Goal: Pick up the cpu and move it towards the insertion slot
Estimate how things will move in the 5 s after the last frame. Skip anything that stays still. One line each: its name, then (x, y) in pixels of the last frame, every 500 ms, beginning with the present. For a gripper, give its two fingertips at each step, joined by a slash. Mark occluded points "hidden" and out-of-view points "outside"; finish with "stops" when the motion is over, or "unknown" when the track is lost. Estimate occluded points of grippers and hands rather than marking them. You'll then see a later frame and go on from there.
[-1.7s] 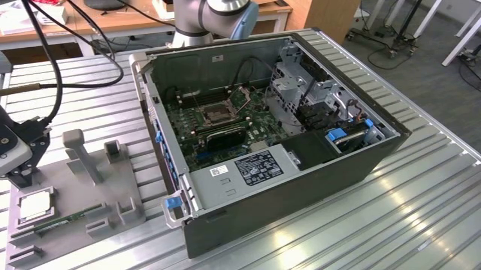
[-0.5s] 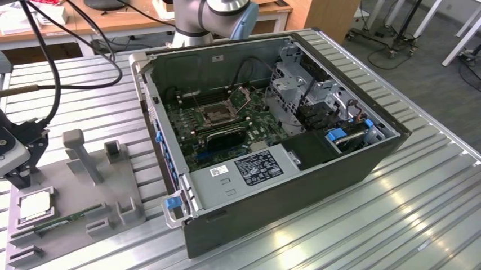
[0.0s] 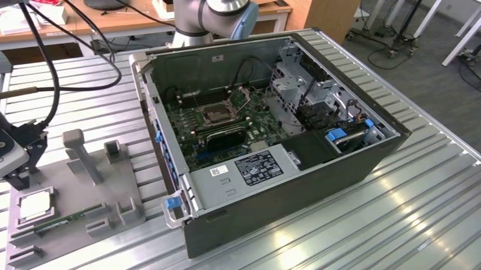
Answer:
gripper: (72, 218)/(71, 218) (72, 220)/(71, 220) (72, 221)/(71, 221) (72, 221)/(71, 221) (71, 221)/(71, 221) (71, 222)/(71, 222) (71, 223)/(71, 223) (68, 224)/(68, 224) (66, 226)/(66, 226) stops

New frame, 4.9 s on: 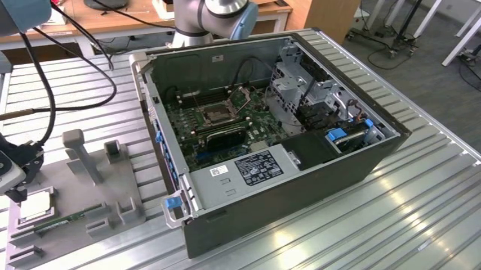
gripper: (67, 229)/(66, 229) (68, 230)/(68, 230) (69, 230)/(68, 230) (69, 229)/(69, 229) (69, 229)/(69, 230) (70, 229)/(69, 229) (70, 229)/(69, 229) (70, 229)/(70, 230) (70, 230)/(70, 230) (71, 229)/(69, 230) (77, 227)/(63, 232)

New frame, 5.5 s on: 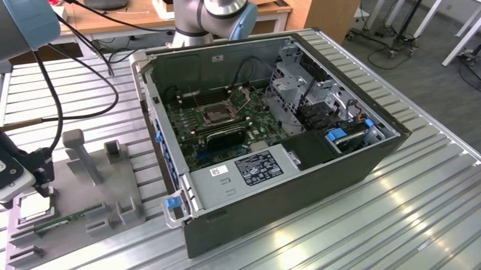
gripper: (82, 225)/(57, 234) (88, 222)/(49, 236) (90, 221)/(46, 236) (91, 221)/(47, 237) stops

